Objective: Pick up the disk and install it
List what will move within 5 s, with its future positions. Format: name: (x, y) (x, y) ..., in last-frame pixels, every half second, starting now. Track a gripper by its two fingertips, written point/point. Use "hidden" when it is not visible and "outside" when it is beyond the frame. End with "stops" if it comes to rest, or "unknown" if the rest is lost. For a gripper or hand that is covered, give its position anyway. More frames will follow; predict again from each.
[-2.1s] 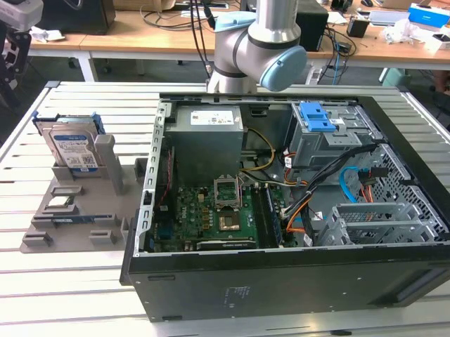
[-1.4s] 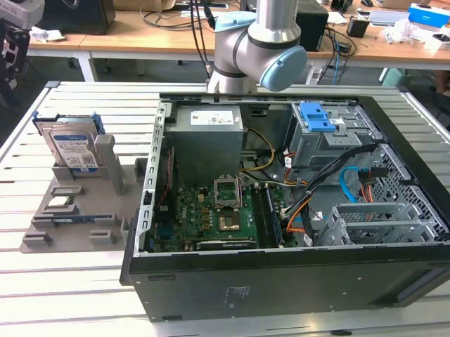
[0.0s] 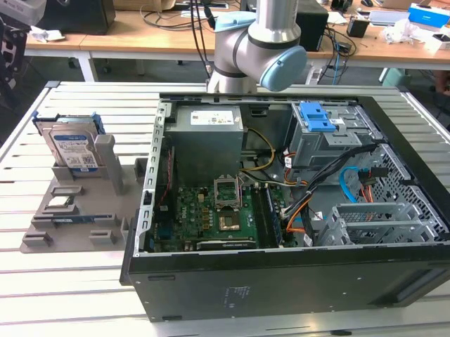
gripper: (13, 106)/(13, 106) (13, 106)/(12, 106) (12, 106)/(12, 107) (12, 106)/(12, 107) (12, 107)/(12, 107) (12, 107)/(11, 107) (11, 107)/(11, 107) (11, 107)/(11, 107) (21, 93)/(6, 111) (25, 88)/(11, 105) (29, 84)/(16, 100)

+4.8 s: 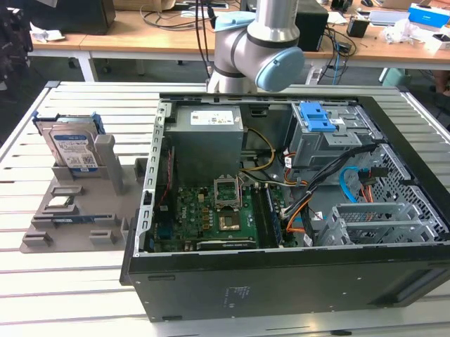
gripper: (27, 86)/(14, 102) (31, 81)/(18, 96) (33, 78)/(21, 93) (35, 79)/(23, 95) (37, 81)/(25, 96) (38, 82)/(25, 97) (39, 83)/(26, 99) (40, 85)/(27, 101) (41, 89)/(29, 104) (43, 93)/(32, 109) (43, 96)/(33, 111)

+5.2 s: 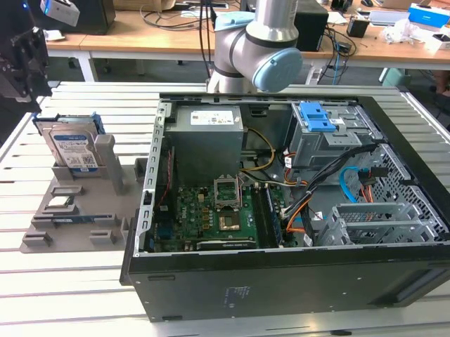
gripper: (44, 96)/(34, 112) (51, 100)/(42, 115) (53, 103)/(45, 118) (55, 105)/(46, 120) (56, 108)/(47, 123) (57, 109)/(48, 124) (57, 111)/(49, 126) (59, 113)/(50, 128) (60, 116)/(52, 131) (62, 118)/(54, 133) (64, 119)/(57, 134)

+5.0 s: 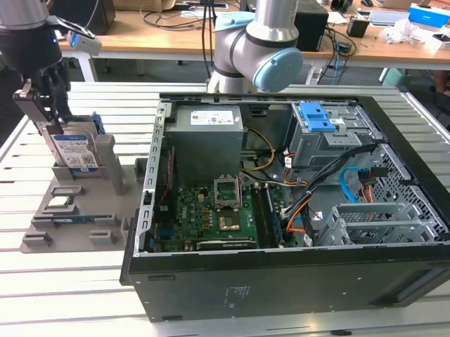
gripper: (64, 119)/(57, 134) (67, 123)/(59, 138) (68, 125)/(60, 140) (68, 127)/(61, 142) (68, 127)/(61, 142) (72, 127)/(65, 142) (75, 127)/(68, 142) (76, 127)/(69, 142) (72, 128)/(65, 143) stops

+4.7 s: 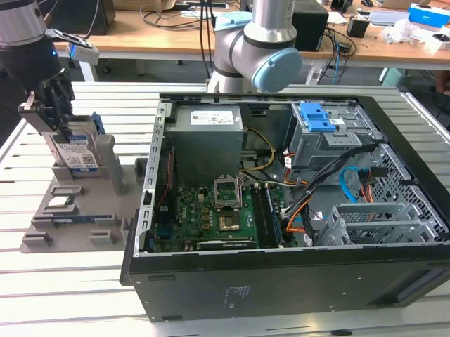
hard disk in blue caddy: (73, 145) (73, 145) (73, 145) (73, 145) (74, 145) (74, 144) (73, 143) (72, 142) (71, 138) (70, 134) (69, 130)
gripper: (69, 128)/(62, 143) (69, 128)/(62, 143) (69, 128)/(61, 143) (68, 132)/(63, 141) (68, 132)/(63, 141) (67, 132)/(63, 141) (67, 132)/(63, 141) (66, 128)/(62, 138) (65, 125)/(60, 134) (63, 120)/(58, 129) (61, 115)/(56, 124)

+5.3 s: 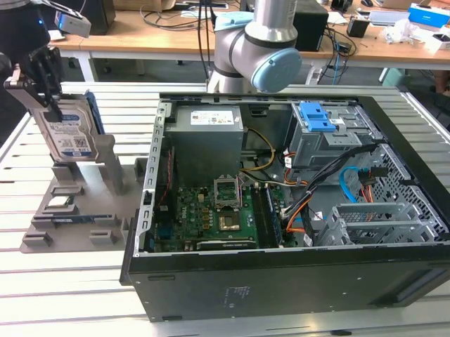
hard disk in blue caddy: (68, 127) (67, 123) (65, 118) (64, 114) (63, 110) (61, 106) (60, 101) (58, 97) (57, 93) (55, 88) (53, 83)
gripper: (60, 112)/(55, 121) (58, 107)/(53, 116) (56, 102)/(51, 110) (54, 97)/(49, 106) (52, 91)/(46, 100) (51, 87)/(45, 96) (49, 83)/(43, 92) (48, 79)/(42, 88) (46, 74)/(40, 83) (44, 69)/(38, 77) (41, 62)/(35, 70)

